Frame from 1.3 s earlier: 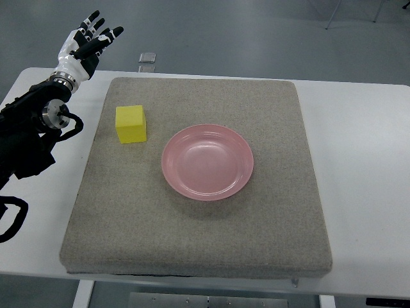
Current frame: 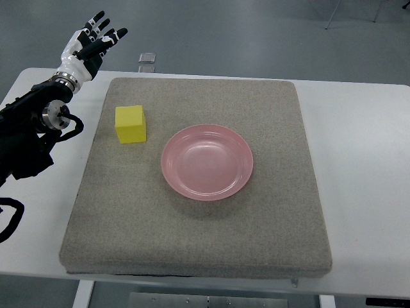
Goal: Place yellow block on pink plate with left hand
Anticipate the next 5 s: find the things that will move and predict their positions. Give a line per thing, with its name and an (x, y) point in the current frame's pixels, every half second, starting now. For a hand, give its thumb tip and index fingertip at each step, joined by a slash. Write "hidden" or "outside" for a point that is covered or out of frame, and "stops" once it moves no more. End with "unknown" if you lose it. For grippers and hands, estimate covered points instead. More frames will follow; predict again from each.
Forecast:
yellow block: (131, 124) (131, 124) (131, 124) (131, 124) (131, 124) (131, 124) (130, 124) (130, 124) (128, 126) (132, 117) (139, 105)
black and white robot hand: (126, 30)/(103, 12) (131, 33)/(110, 9) (147, 66)/(135, 28) (135, 97)/(144, 54) (124, 117)/(147, 76) (121, 132)/(151, 93) (122, 139)/(152, 103) (122, 142)/(149, 108) (122, 141)/(146, 115) (128, 130)/(149, 106) (137, 117)/(155, 95)

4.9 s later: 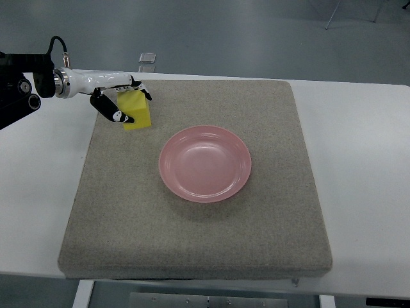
yellow block: (135, 110) (168, 112) (195, 133) (207, 149) (203, 152) (200, 152) stops
black and white robot hand: (133, 121)/(151, 99) (165, 126)/(187, 104) (190, 147)/(214, 126) (202, 162)/(227, 143) (197, 164)/(223, 147) (183, 151)/(211, 126) (161, 128)/(193, 88) (140, 109)/(163, 64) (140, 87)/(140, 38) (140, 70)/(126, 27) (132, 56)/(108, 25)

